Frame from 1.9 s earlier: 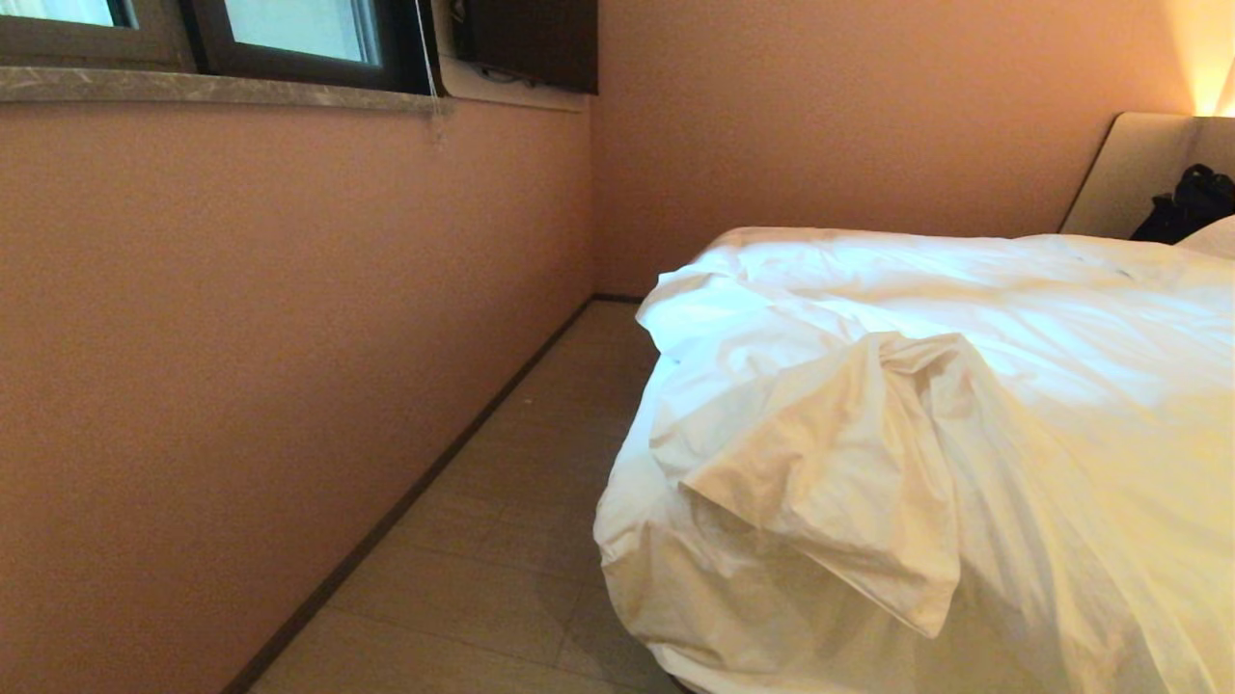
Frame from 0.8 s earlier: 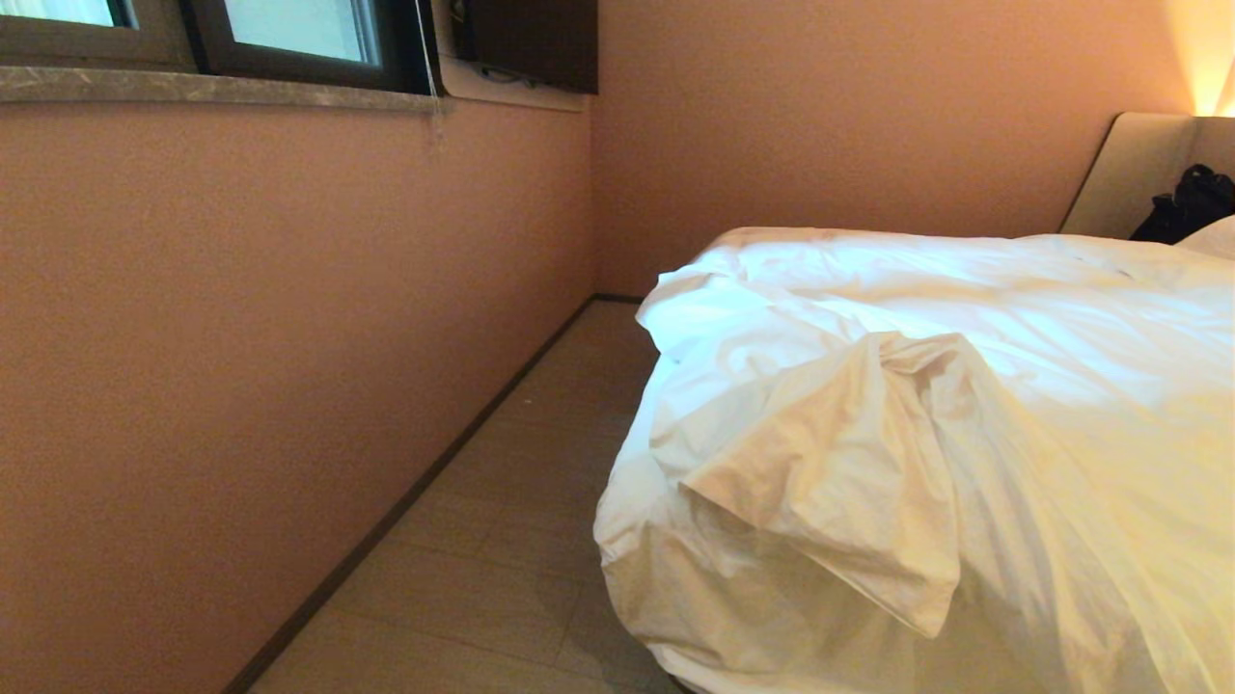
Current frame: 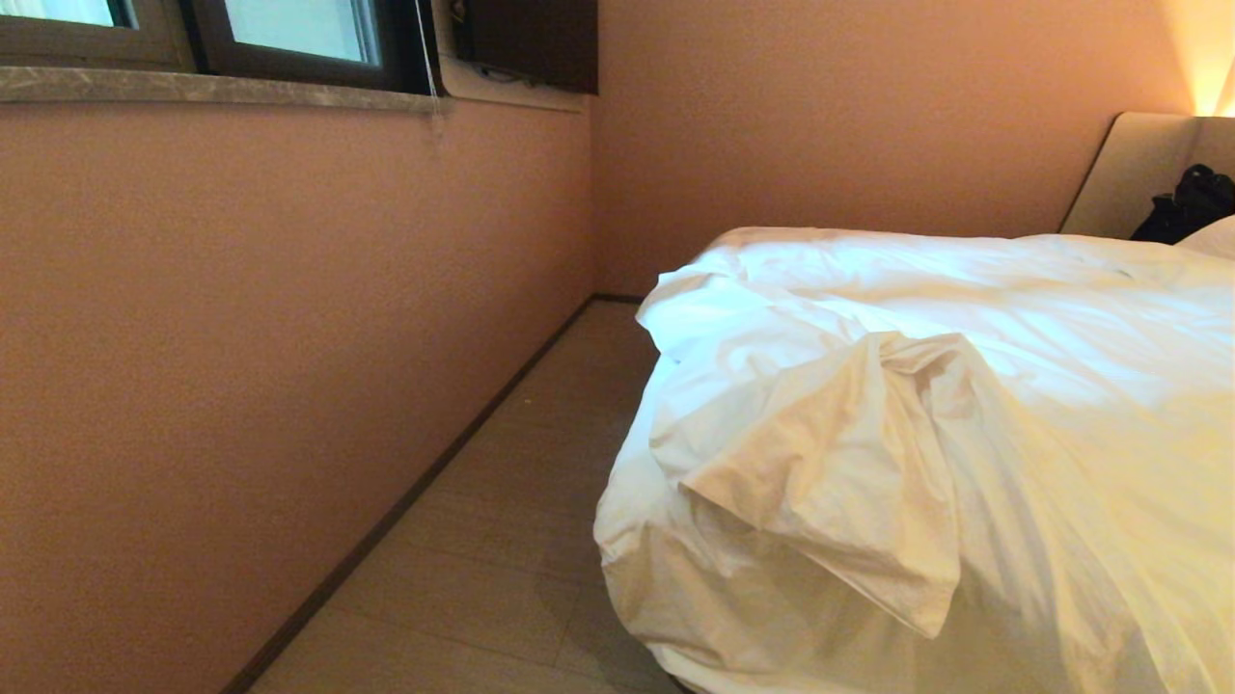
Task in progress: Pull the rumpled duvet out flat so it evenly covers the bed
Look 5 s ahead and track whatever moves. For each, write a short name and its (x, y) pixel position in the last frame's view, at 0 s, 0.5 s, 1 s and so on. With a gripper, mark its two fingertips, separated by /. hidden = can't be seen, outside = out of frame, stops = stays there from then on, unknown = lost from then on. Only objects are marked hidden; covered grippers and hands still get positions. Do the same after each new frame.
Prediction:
robot's left gripper: outside outside outside outside (46, 616)/(49, 616) (191, 433)/(193, 433) (293, 300)/(295, 299) (400, 254)/(402, 253) (507, 320)/(509, 319) (594, 398)/(596, 397) (650, 455)/(652, 456)

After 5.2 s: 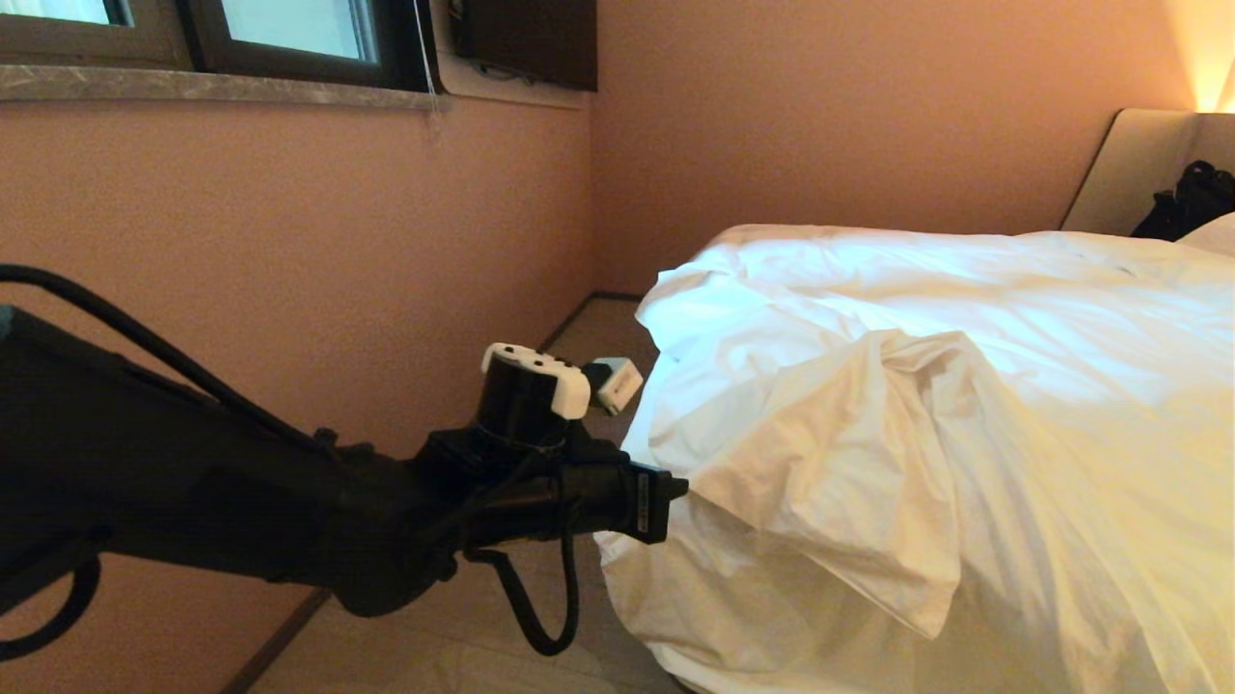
robot's left gripper: (673, 476)/(675, 477) (754, 555)/(756, 556) (808, 600)/(811, 602) (820, 608)/(822, 610) (834, 600)/(837, 603) (838, 584)/(841, 586) (836, 592)/(839, 594) (835, 601)/(837, 603) (843, 586)/(845, 587) (872, 557)/(875, 559) (880, 586)/(883, 588)

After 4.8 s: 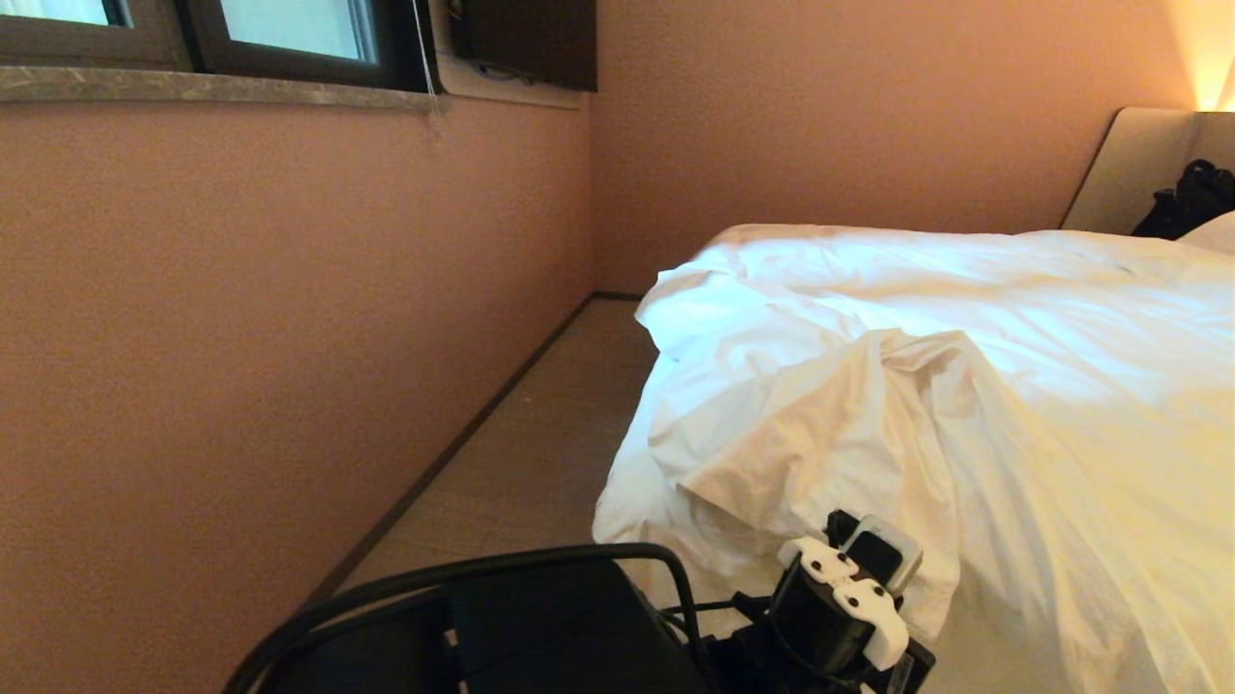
robot's left gripper: (878, 576)/(881, 578) (879, 593)/(896, 604) (857, 553)/(929, 596) (845, 547)/(939, 597) (831, 531)/(931, 577) (819, 521)/(920, 562) (801, 503)/(899, 536) (790, 495)/(884, 526) (783, 492)/(875, 522) (798, 497)/(852, 515) (822, 504)/(826, 506)

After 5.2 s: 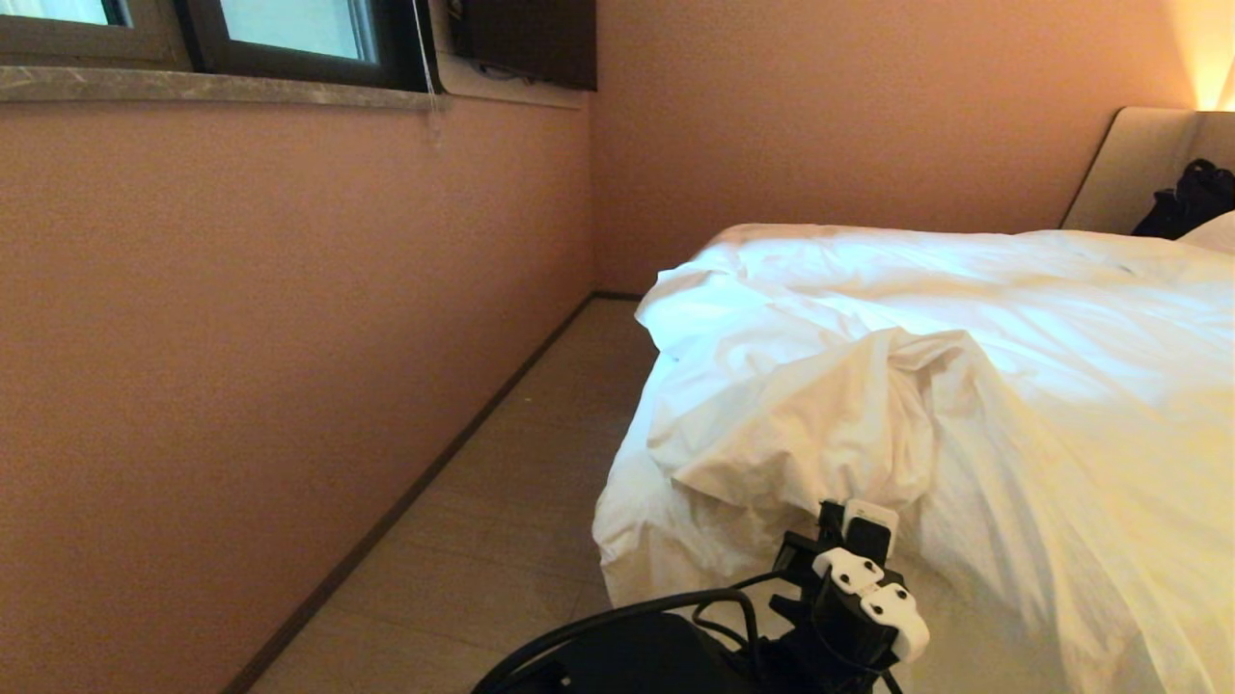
robot's left gripper: (822, 503)/(826, 505) (820, 493)/(824, 494) (817, 473)/(822, 474) (778, 430)/(783, 431) (722, 413)/(726, 414) (697, 404)/(701, 404) (686, 396)/(690, 397) (673, 390)/(677, 391) (673, 400)/(677, 401) (664, 403)/(667, 405) (661, 416)/(665, 418)

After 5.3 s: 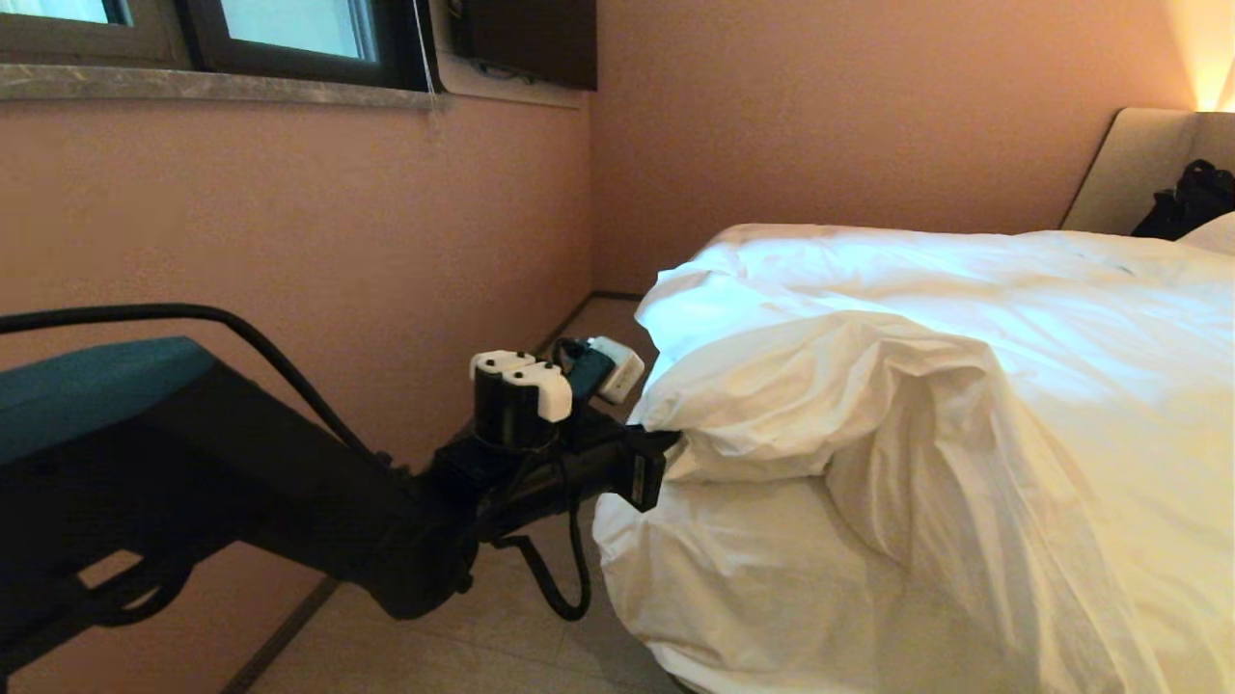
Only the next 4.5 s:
white duvet: (949, 447) (947, 447) (946, 449) (944, 451) (942, 453) (939, 455) (933, 457) (926, 460) (914, 466) (905, 470)
robot's left gripper: (661, 421)/(664, 423) (652, 430)/(655, 432) (645, 443)/(648, 445) (642, 454)/(644, 457) (639, 466)/(641, 469) (612, 491)/(614, 494) (572, 513)/(575, 516) (542, 531)/(544, 534) (514, 550)/(516, 553) (492, 573)/(494, 576)

